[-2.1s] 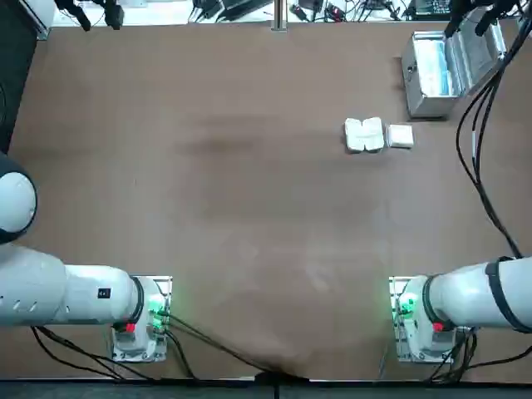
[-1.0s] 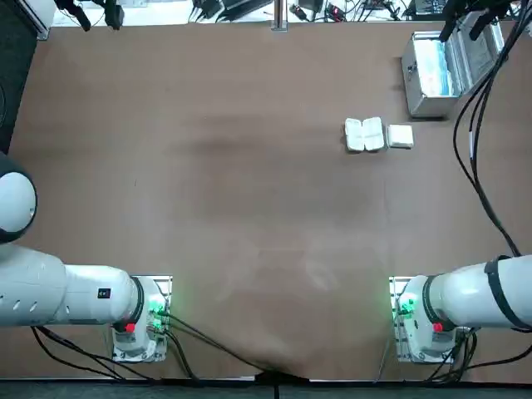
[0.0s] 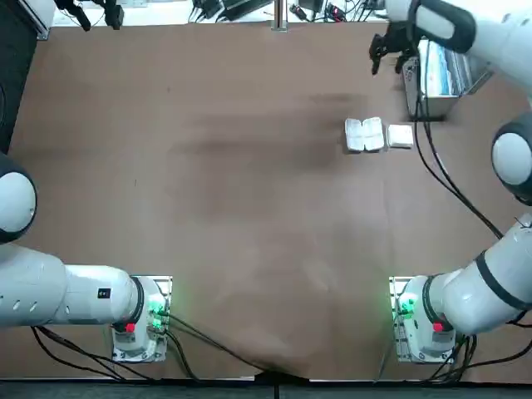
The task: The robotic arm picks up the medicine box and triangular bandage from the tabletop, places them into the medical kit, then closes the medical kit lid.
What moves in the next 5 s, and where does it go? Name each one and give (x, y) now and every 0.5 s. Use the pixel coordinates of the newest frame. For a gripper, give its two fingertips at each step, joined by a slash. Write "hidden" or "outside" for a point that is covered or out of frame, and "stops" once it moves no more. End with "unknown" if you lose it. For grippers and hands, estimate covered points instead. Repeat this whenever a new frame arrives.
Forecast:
white wrapped bandage pack: (364, 135) (364, 135) (364, 135) (364, 135) (365, 135) (365, 135) (362, 129) (375, 105) (409, 79) (436, 70) (446, 73)
right gripper: (374, 74)/(397, 73) (355, 87)/(377, 88) (342, 107)/(362, 107) (340, 119)/(356, 119) (342, 126)/(353, 126) (345, 133)/(351, 133) (348, 121)/(352, 121) (366, 89)/(370, 89) (400, 61)/(404, 61) (426, 53)/(430, 53) (436, 59)/(440, 59)

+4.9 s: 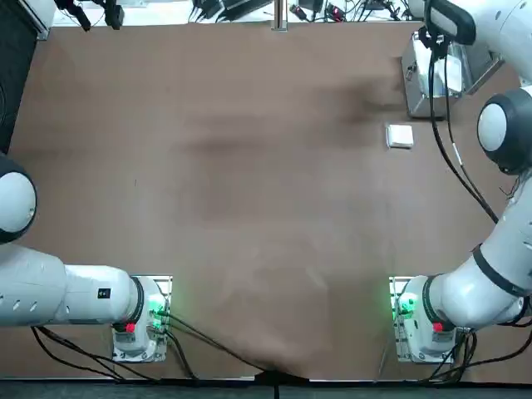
right gripper: (435, 59)/(439, 59) (439, 61)/(443, 60) (440, 65)/(445, 64) (437, 72)/(441, 70) (431, 71)/(445, 66) (421, 74)/(439, 69) (408, 80)/(430, 75) (393, 96)/(415, 92) (376, 112)/(396, 109) (374, 126)/(392, 124) (380, 131)/(394, 127)

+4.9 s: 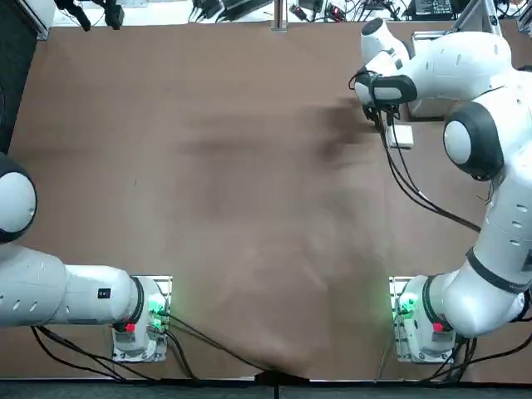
small white square packet: (400, 136) (400, 136) (400, 136) (399, 131) (397, 99) (418, 62) (443, 27) (443, 20) (445, 27) (447, 35) (451, 42)
right gripper: (379, 131)/(395, 127) (382, 131)/(393, 129) (385, 131)/(391, 130) (386, 125)/(390, 124) (393, 90)/(397, 88) (418, 48)/(422, 47) (447, 10)/(451, 10) (452, 4)/(456, 3) (451, 11)/(455, 10) (454, 19)/(458, 18) (455, 25)/(460, 24)

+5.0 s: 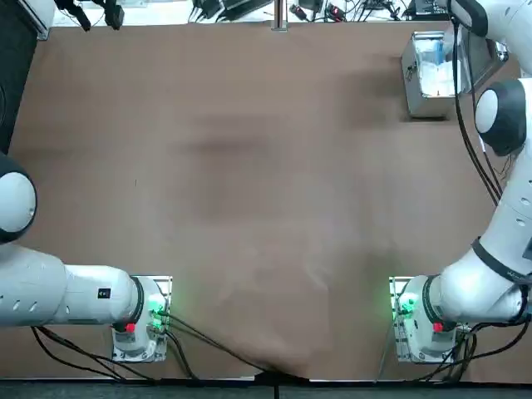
small white square packet: (451, 42) (453, 46) (452, 47) (448, 49) (443, 50) (440, 51) (440, 51) (440, 51) (440, 51) (440, 51) hidden
silver medical kit lid: (480, 46) (480, 46) (480, 46) (480, 46) (480, 46) (480, 46) (480, 46) (480, 46) (480, 46) (479, 44) (462, 49)
right gripper: (455, 25)/(460, 24) (457, 30)/(461, 29) (454, 34)/(460, 32) (449, 28)/(461, 27) (443, 22)/(462, 22) (450, 12)/(473, 12) (477, 5)/(500, 5) (499, 13)/(522, 12) (510, 22)/(530, 20) (504, 32)/(525, 24) (484, 29)/(500, 23)

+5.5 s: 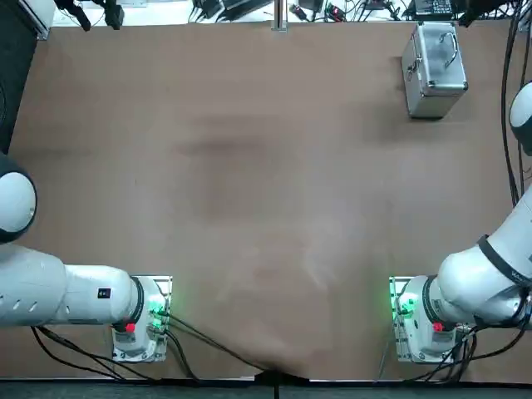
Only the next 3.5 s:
right gripper: (461, 25)/(471, 20) (451, 17)/(461, 12) (439, 10)/(453, 6) (424, 4)/(450, 2) (426, 8)/(457, 6) (430, 13)/(464, 12) (443, 27)/(476, 26) (454, 39)/(486, 37)

